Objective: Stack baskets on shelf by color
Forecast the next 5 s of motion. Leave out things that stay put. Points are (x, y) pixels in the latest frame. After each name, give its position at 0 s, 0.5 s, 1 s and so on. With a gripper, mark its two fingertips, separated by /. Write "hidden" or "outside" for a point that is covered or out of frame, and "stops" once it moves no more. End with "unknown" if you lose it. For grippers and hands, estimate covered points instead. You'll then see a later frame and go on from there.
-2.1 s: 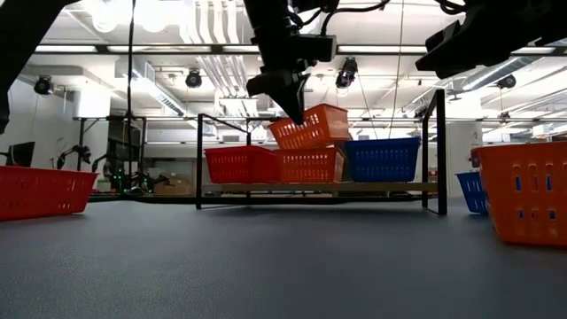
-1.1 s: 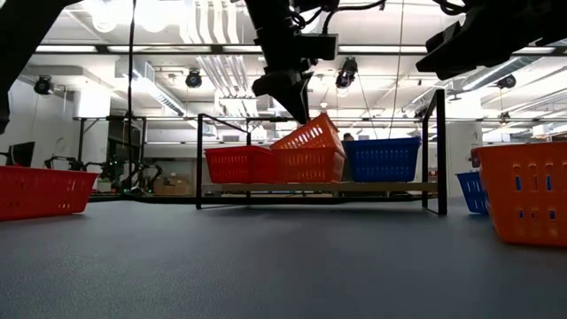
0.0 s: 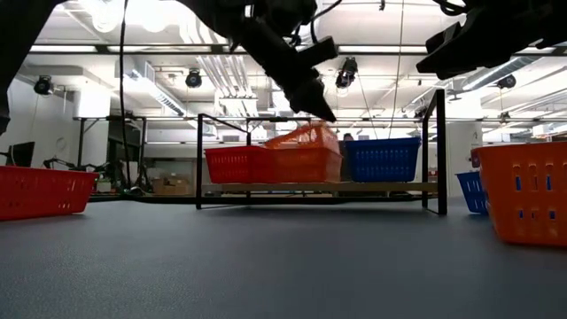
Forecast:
robot's left gripper: (332, 118)/(332, 118) (327, 103)/(327, 103) (317, 137)/(317, 137) (317, 150)/(317, 150) (330, 140)/(330, 140) (324, 126)/(324, 126) (259, 120)/(259, 120) (261, 149)/(261, 149) (272, 143)/(272, 143) (283, 106)/(283, 106) (282, 31)/(282, 31)
robot's right gripper: (420, 64)/(420, 64) (420, 64)/(420, 64) (418, 65)/(418, 65) (417, 64)/(417, 64) (417, 64)/(417, 64) (418, 66)/(418, 66) (420, 70)/(420, 70) (419, 69)/(419, 69) (419, 69)/(419, 69) (419, 69)/(419, 69) (396, 60)/(396, 60)

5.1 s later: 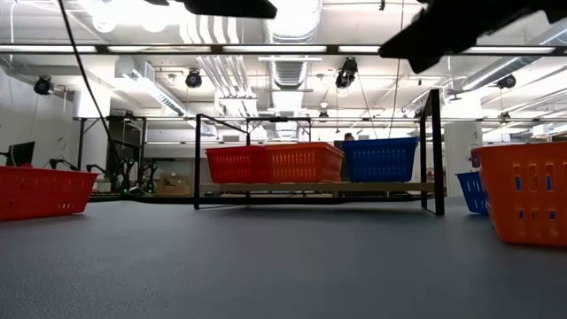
orange plastic basket: (537, 193) (537, 193) (537, 193) (536, 193) (534, 193) (450, 122) (351, 54) (298, 71) (303, 100) (306, 126) (304, 144)
robot's left gripper: (275, 14)/(275, 14) outside outside outside outside outside stops
robot's right gripper: (386, 51)/(386, 51) (410, 57)/(410, 57) (495, 0)/(494, 3) outside outside outside (357, 6)/(357, 6) (292, 65)/(292, 65) (298, 103)/(298, 103) (300, 115)/(300, 115) (298, 121)/(300, 121)

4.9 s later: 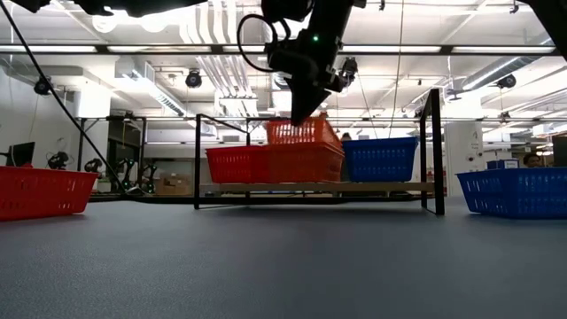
orange plastic basket: (304, 138) (304, 153) stops
red plastic basket: (37, 192) (37, 192) (37, 192) (37, 192) (37, 192) (37, 192) (37, 192) (37, 192) (35, 186) (48, 153) (116, 90)
robot's left gripper: outside outside outside outside (160, 84)/(160, 84) outside outside outside outside outside (90, 70)/(90, 70)
robot's right gripper: (298, 122)/(300, 122) (277, 96)/(278, 97) (263, 73)/(263, 73) (289, 42)/(289, 42) outside outside outside (359, 3)/(359, 3) (361, 9)/(361, 9) (364, 24)/(364, 24) (363, 21)/(363, 21)

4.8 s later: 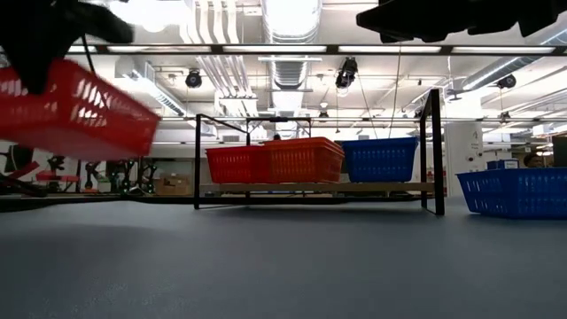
red plastic basket: (69, 111) (186, 59) (244, 86) (253, 111) (248, 130) (244, 137) (242, 141) (242, 144) (241, 150) (240, 157) (241, 159)
robot's left gripper: (37, 97)/(37, 97) (174, 46)/(174, 46) (238, 78)/(238, 78) (250, 111)/(250, 111) (243, 125)/(243, 125) (234, 137)/(234, 137) (237, 137)/(237, 137) (238, 136)/(238, 136) (240, 136)/(237, 137) (247, 117)/(242, 120) (258, 145)/(253, 149)
robot's right gripper: (360, 17)/(360, 17) (375, 25)/(375, 25) (407, 16)/(407, 16) (409, 14)/(409, 14) (409, 16)/(409, 16) (409, 18)/(409, 18) (408, 21)/(408, 21) stops

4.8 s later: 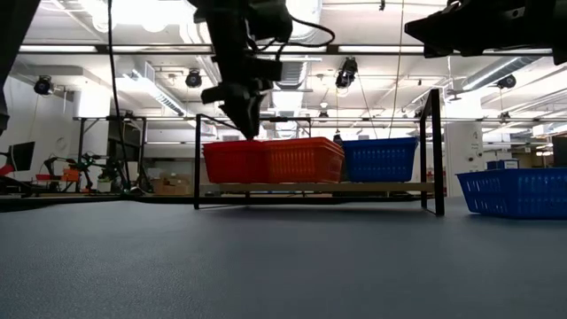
robot's left gripper: (256, 134)/(251, 137) (269, 144)/(265, 148) (254, 123)/(249, 126) (243, 141)/(243, 141) (234, 146)/(233, 147) (245, 135)/(245, 135) (289, 131)/(289, 131) (284, 138)/(284, 138) (282, 139)/(282, 140) (294, 120)/(293, 120) (311, 93)/(311, 93)

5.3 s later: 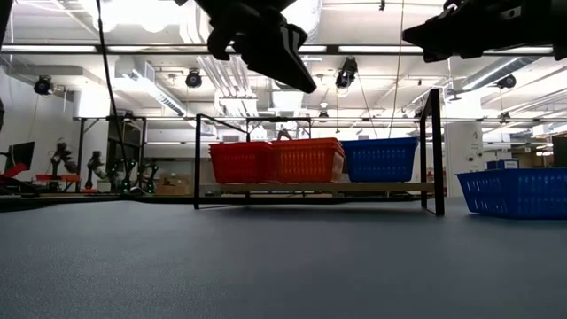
orange plastic basket: (308, 161) (308, 161) (308, 161) (308, 161) (308, 161) (308, 161) (307, 161) (301, 161) (294, 161) (288, 160) (288, 160)
orange plastic basket: (308, 165) (308, 165) (308, 165) (308, 165) (308, 165) (308, 165) (307, 165) (301, 164) (294, 164) (288, 164) (288, 164)
orange plastic basket: (307, 157) (307, 157) (307, 157) (307, 157) (307, 157) (307, 157) (307, 157) (300, 156) (293, 156) (287, 155) (287, 155)
red plastic basket: (244, 160) (244, 160) (244, 160) (244, 160) (244, 160) (244, 160) (243, 160) (238, 160) (233, 160) stops
red plastic basket: (244, 165) (244, 165) (244, 165) (244, 165) (244, 165) (244, 165) (243, 165) (238, 165) (233, 165) stops
blue plastic basket: (520, 192) (520, 192) (520, 192) (520, 192) (520, 192) (519, 192) (502, 185) (442, 139) (381, 94) (331, 60) (350, 102)
blue plastic basket: (380, 160) (380, 160) (380, 160) (380, 160) (380, 160) (380, 160) (379, 160) (374, 159) (368, 158) stops
black-framed wooden shelf: (319, 168) (319, 168) (319, 168) (319, 168) (319, 168) (319, 168) (318, 168) (314, 168) (309, 167) stops
robot's left gripper: (312, 89)/(312, 89) (307, 42)/(307, 42) (287, 8)/(287, 8) (240, 18)/(240, 18) (210, 6)/(210, 6) stops
robot's right gripper: (405, 32)/(405, 32) outside outside (533, 86)/(533, 86) (495, 130)/(505, 129) (487, 185)/(500, 181) (490, 182)/(491, 182) (512, 76)/(511, 77) outside (350, 31)/(350, 31) (374, 101)/(374, 101)

